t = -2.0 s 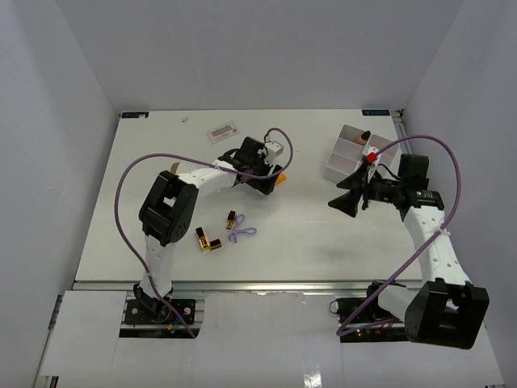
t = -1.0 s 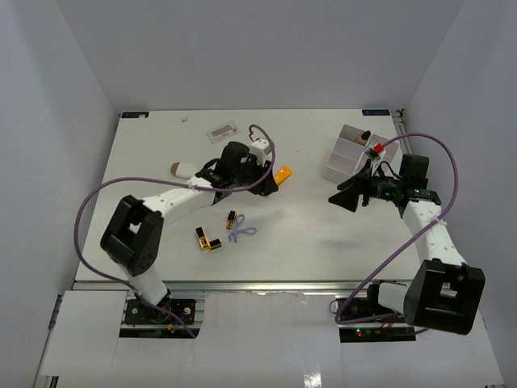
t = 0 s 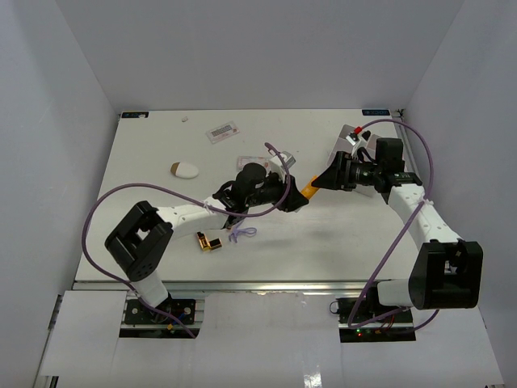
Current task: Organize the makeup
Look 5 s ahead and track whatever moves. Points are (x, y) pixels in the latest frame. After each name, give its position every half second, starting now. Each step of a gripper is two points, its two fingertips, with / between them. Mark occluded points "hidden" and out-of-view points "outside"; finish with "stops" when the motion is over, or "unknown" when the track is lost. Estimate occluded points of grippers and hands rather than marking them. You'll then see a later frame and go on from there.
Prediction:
orange tube with white cap: (307, 194) (312, 191) (316, 188) (341, 165) (349, 150) (354, 139) (350, 143) (346, 148) stops
robot's left gripper: (302, 196)/(309, 201) (307, 196)/(313, 201) (302, 192)/(317, 204) (278, 162)/(297, 179) (235, 173)/(256, 186) (235, 173)/(255, 186) (234, 173)/(254, 186) (232, 191)/(253, 196) (200, 206)/(223, 199) (179, 188)/(193, 168) (180, 185)/(192, 166)
robot's right gripper: (311, 183)/(320, 184) (314, 185)/(316, 185) (317, 183)/(318, 183) (340, 159)/(341, 158) (357, 130)/(358, 129) (353, 133)/(357, 130) (349, 142)/(356, 137) (327, 190)/(332, 181) (327, 199)/(334, 186) (329, 197)/(337, 183) (330, 197)/(338, 183)

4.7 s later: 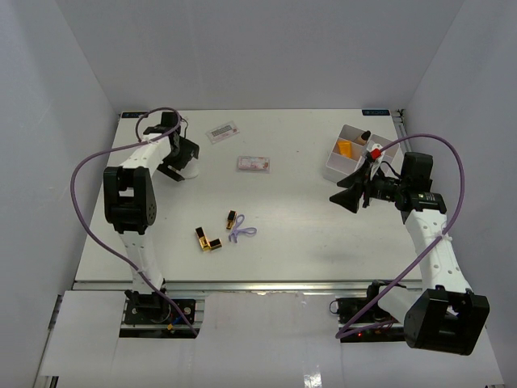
white oval bottle with brown cap: (185, 170) (185, 170) (186, 171) (218, 174) (256, 179) (291, 183) (302, 179) (311, 175) (314, 174) (315, 174) (323, 167)
robot's left gripper: (182, 179)/(194, 159) (178, 182)/(190, 163) (177, 180)/(187, 163) (183, 176)/(194, 163) (250, 174)/(262, 172) (287, 181)/(296, 177) (301, 178)/(308, 169) (310, 176)/(316, 167) (312, 177)/(318, 167) (312, 178)/(320, 165) (295, 168)/(308, 158)
robot's right gripper: (329, 197)/(337, 183) (330, 197)/(338, 183) (330, 196)/(339, 183) (331, 196)/(340, 183) (328, 201)/(333, 188) (313, 207)/(322, 185) (311, 182)/(328, 167) (306, 182)/(324, 170) (308, 179)/(315, 174) (310, 179)/(315, 175) (321, 181)/(326, 177)

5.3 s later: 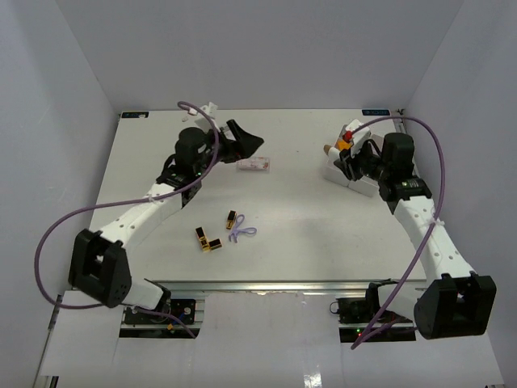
white oval bottle with brown cap: (335, 154) (343, 139) (345, 143) (346, 143) (346, 148) stops
robot's left gripper: (245, 144)/(263, 141) (211, 161)/(235, 169) (212, 161)/(235, 170) (212, 162)/(235, 170) (212, 162)/(235, 170) (213, 163)/(236, 171) (217, 175)/(239, 179) (217, 202)/(240, 201) (218, 219)/(236, 220) (217, 214)/(232, 215) (221, 219)/(234, 221)
robot's right gripper: (335, 161)/(340, 156) (345, 145)/(348, 139) (348, 151)/(352, 145) (351, 149)/(354, 143) (350, 155)/(353, 148) (348, 154)/(354, 142) (335, 168)/(347, 150) (321, 208)/(333, 187) stops

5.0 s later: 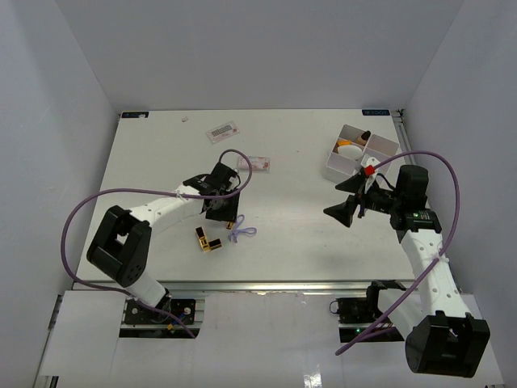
black lipstick with exposed gold tube: (231, 220) (231, 220) (240, 210) (269, 202) (287, 210) (288, 229) (290, 239) (292, 241) (294, 242) (295, 244) (302, 250)
robot's left gripper: (221, 219)/(234, 221) (226, 216)/(235, 218) (230, 213)/(236, 214) (276, 189)/(280, 190) (289, 205)/(290, 207) (290, 233)/(290, 235) (293, 236)/(293, 238) (295, 238)/(295, 240) (297, 239)/(297, 240) (298, 231)/(300, 237) (256, 205)/(266, 211)
robot's right gripper: (324, 209)/(335, 187) (323, 209)/(334, 188) (322, 211)/(332, 189) (314, 208)/(317, 192) (309, 221)/(308, 189) (309, 238)/(301, 211) (304, 245)/(296, 225) (301, 244)/(294, 230) (298, 243)/(295, 236) (301, 244)/(297, 237) (308, 251)/(305, 243)

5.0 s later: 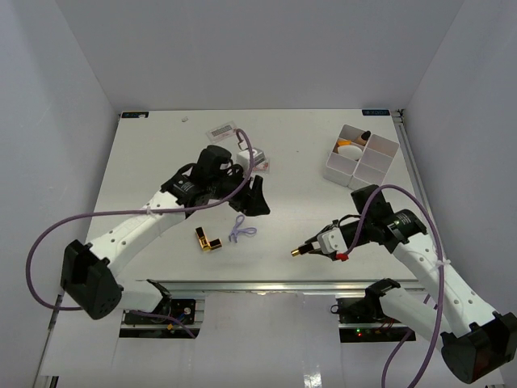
black lipstick with exposed gold tube: (302, 250) (305, 241) (307, 238) (307, 238) (307, 238) (307, 238) (313, 233) (318, 228) (322, 225) stops
black and gold lipstick cap: (215, 244) (215, 244) (215, 244) (215, 244) (215, 244) (223, 236) (242, 235) (261, 235) (275, 234) hidden hidden
robot's left gripper: (260, 204)/(270, 211) (219, 227)/(227, 230) (214, 233)/(223, 239) (213, 238)/(224, 247) (217, 239)/(223, 243) (228, 227)/(234, 231) (270, 213)/(275, 216) (275, 225)/(280, 229) (269, 221)/(283, 233) (260, 225)/(275, 235) (270, 228)/(280, 235)
robot's right gripper: (308, 251)/(305, 243) (311, 242)/(309, 234) (312, 239)/(311, 231) (312, 240)/(311, 232) (312, 240)/(311, 232) (313, 241)/(312, 233) (316, 238)/(315, 230) (326, 229)/(327, 221) stops

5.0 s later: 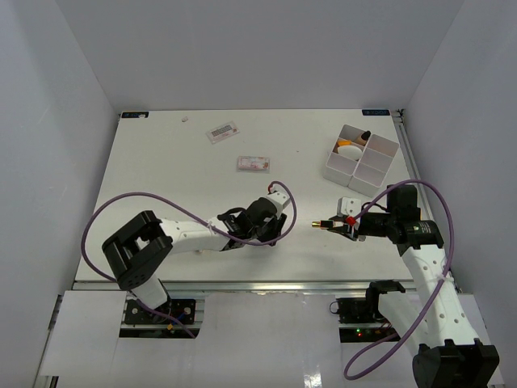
black lipstick with exposed gold tube: (322, 225) (321, 226) (319, 232) (316, 235) (315, 241) (313, 240) (312, 241) (309, 243) stops
black and gold lipstick cap: hidden (277, 232) (275, 239) (289, 246) (296, 243) (297, 244) (298, 244) (300, 246) stops
robot's left gripper: (270, 228)/(280, 235) (270, 231)/(278, 236) (269, 239)/(273, 245) (285, 247)/(287, 253) (292, 243)/(293, 249) (294, 244)/(295, 250) (294, 243)/(295, 250) (297, 246)/(298, 252) (296, 247)/(297, 253) stops
robot's right gripper: (327, 228)/(328, 220) (326, 229)/(327, 221) (323, 234)/(323, 227) (321, 238)/(321, 231) (321, 244)/(320, 236) (318, 243)/(317, 236) (317, 243)/(316, 235) (313, 246)/(312, 239) (311, 247)/(310, 240) stops

